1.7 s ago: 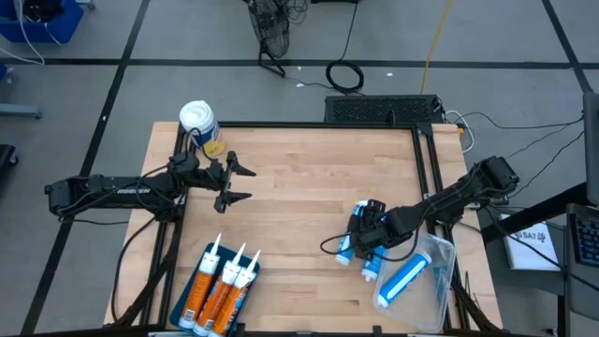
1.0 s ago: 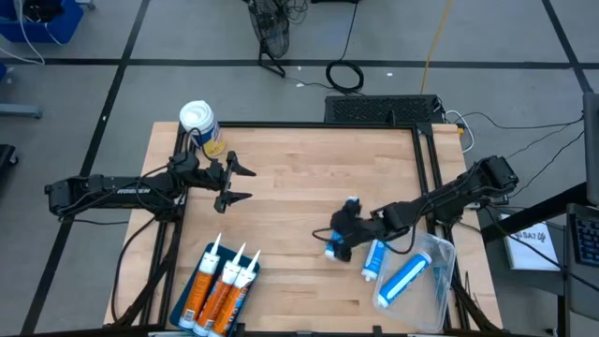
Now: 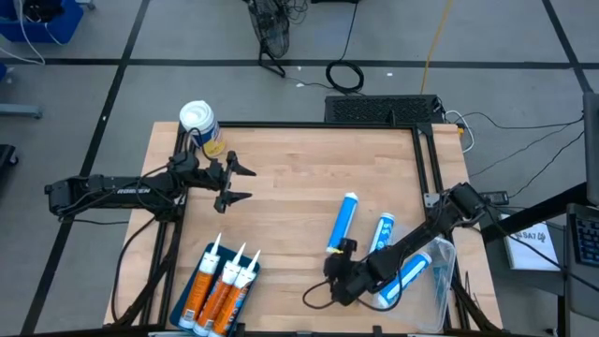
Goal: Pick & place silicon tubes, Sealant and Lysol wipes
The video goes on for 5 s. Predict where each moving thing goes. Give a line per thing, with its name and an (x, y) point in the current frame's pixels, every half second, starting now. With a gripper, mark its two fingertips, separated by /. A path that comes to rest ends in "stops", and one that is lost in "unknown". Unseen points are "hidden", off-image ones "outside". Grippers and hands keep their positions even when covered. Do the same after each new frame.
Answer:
blue and white sealant tube: (342, 223) (352, 202) (359, 193) (364, 192) stops
robot's right gripper: (325, 277)/(330, 256) (348, 248)/(357, 230) (356, 233)/(367, 216) (356, 210)/(372, 196) (360, 193)/(376, 181) (359, 190)/(375, 180) (359, 194)/(374, 184) stops

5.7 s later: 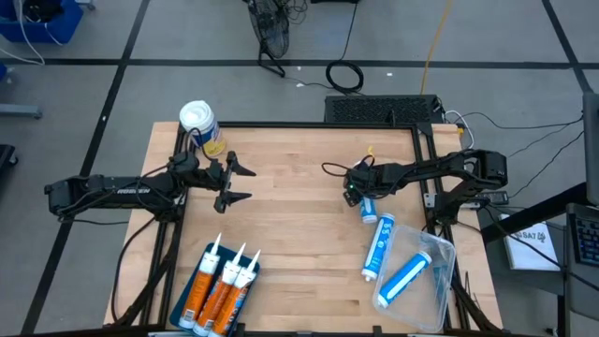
blue and white sealant tube: (366, 192) (366, 192) (365, 192) (364, 192) (365, 191) (362, 191) (356, 191) (347, 208) (371, 243) (395, 278) (404, 286)
robot's right gripper: (356, 191)/(371, 182) (357, 190)/(374, 182) (358, 189)/(373, 183) (359, 188)/(371, 183) (359, 188)/(370, 182) (361, 191)/(371, 185) (352, 195)/(360, 189) (332, 207)/(338, 198) (343, 245)/(341, 231) (388, 307)/(377, 290) (395, 295)/(388, 277)

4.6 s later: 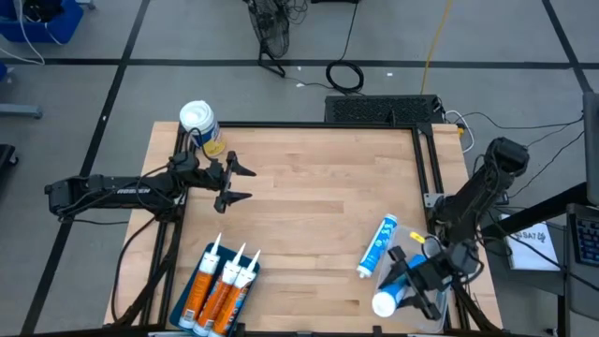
blue and white sealant tube: (400, 286) (405, 287) (408, 294) (407, 292) (405, 287) (404, 290) (404, 300) (402, 299) (402, 298) (402, 298) (403, 292)
robot's right gripper: (388, 308)/(379, 291) (398, 298)/(390, 280) (399, 310)/(392, 293) (401, 303)/(394, 287) (397, 295)/(391, 279) (399, 298)/(391, 280) (408, 298)/(399, 278) (377, 311)/(372, 295) outside/(359, 329) (368, 328)/(368, 325) (382, 306)/(382, 305)

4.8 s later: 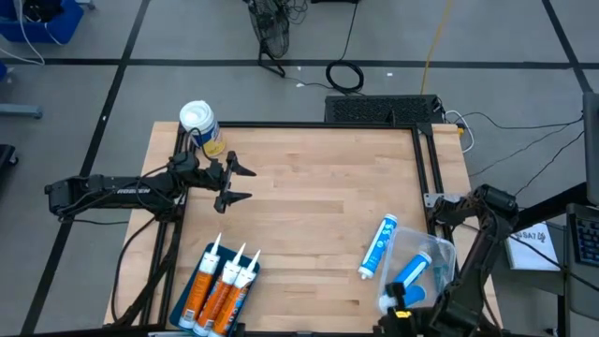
blue and white sealant tube: (402, 298) (403, 283) (396, 269) (396, 265) stops
blue and white sealant tube: (378, 246) (373, 244) (369, 244) (367, 244) (367, 244) (368, 244) (371, 245) (376, 246) (376, 246) (378, 245) (382, 229)
blue and white sealant tube: (406, 277) (407, 266) stops
clear plastic bin: (416, 279) (417, 266) stops
robot's right gripper: (377, 324)/(377, 323) (379, 297)/(379, 297) (383, 264)/(383, 264) (381, 256)/(381, 256) (357, 260)/(357, 260) (357, 222)/(357, 222) (375, 217)/(375, 217) (359, 224)/(359, 224) (367, 248)/(367, 248) (365, 293)/(365, 293) (369, 251)/(369, 251)

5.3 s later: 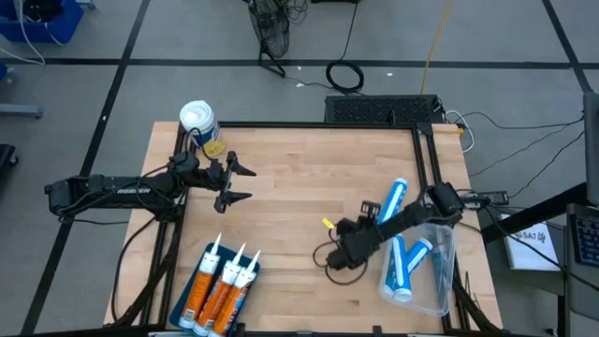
blue and white sealant tube: (388, 209) (388, 209) (394, 199) (386, 191) (387, 175) (388, 160) (388, 150) (387, 143) (387, 143) (387, 149) (388, 156)
robot's right gripper: (368, 215)/(368, 215) (388, 224)/(388, 224) (392, 218)/(392, 218) (367, 194)/(367, 194) (372, 193)/(373, 183) (372, 173)/(381, 160) (381, 170)/(390, 159) (381, 159)/(391, 149) (385, 137)/(398, 132) (389, 136)/(399, 126) (384, 156)/(392, 145)

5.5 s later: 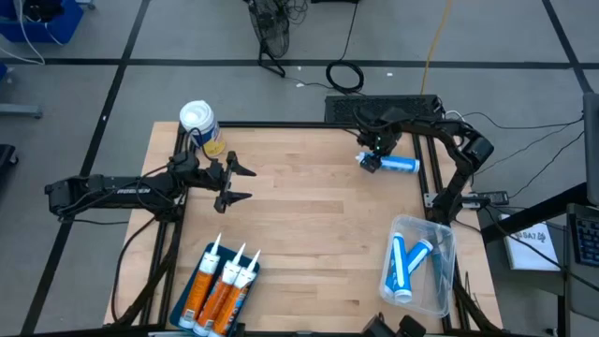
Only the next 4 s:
blue and white sealant tube: (388, 163) (385, 178) (356, 201) (349, 249) (358, 280) (383, 276) (403, 272) (406, 273) (409, 273)
robot's right gripper: (376, 164)/(384, 154) (375, 182)/(381, 171) (342, 206)/(344, 196) (312, 263)/(307, 252) (365, 310)/(356, 293) (399, 302)/(394, 285) (393, 281)/(389, 263) (389, 276)/(387, 247) (385, 277)/(382, 245)

